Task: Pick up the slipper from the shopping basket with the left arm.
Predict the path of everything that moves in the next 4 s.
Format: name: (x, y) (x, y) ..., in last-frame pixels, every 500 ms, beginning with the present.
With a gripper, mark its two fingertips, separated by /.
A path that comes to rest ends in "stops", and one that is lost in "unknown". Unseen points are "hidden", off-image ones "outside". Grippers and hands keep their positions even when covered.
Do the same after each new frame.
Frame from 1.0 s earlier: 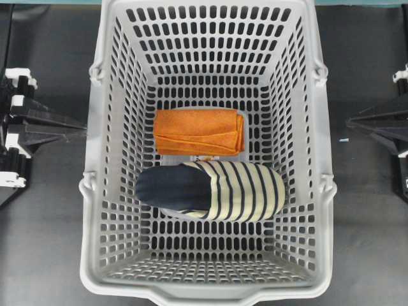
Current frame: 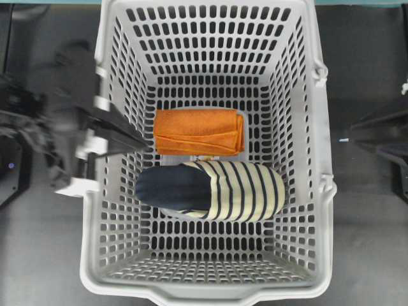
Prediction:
striped slipper with navy insole: (210, 191) (210, 191) (210, 191) (210, 192) (209, 193) (208, 188) (213, 175) (211, 175) (209, 175)
left gripper: (146, 143)/(146, 147) (175, 146)/(176, 171) (199, 150)/(197, 204) (206, 159)/(202, 214) (205, 166)/(202, 211) (202, 158)/(197, 200) (204, 145)/(197, 185) stops
right gripper: (350, 126)/(351, 140) (352, 115)/(356, 155) (353, 113)/(360, 153) (353, 114)/(360, 153) (352, 115)/(358, 154) (352, 115)/(357, 153) (353, 113)/(359, 152) stops

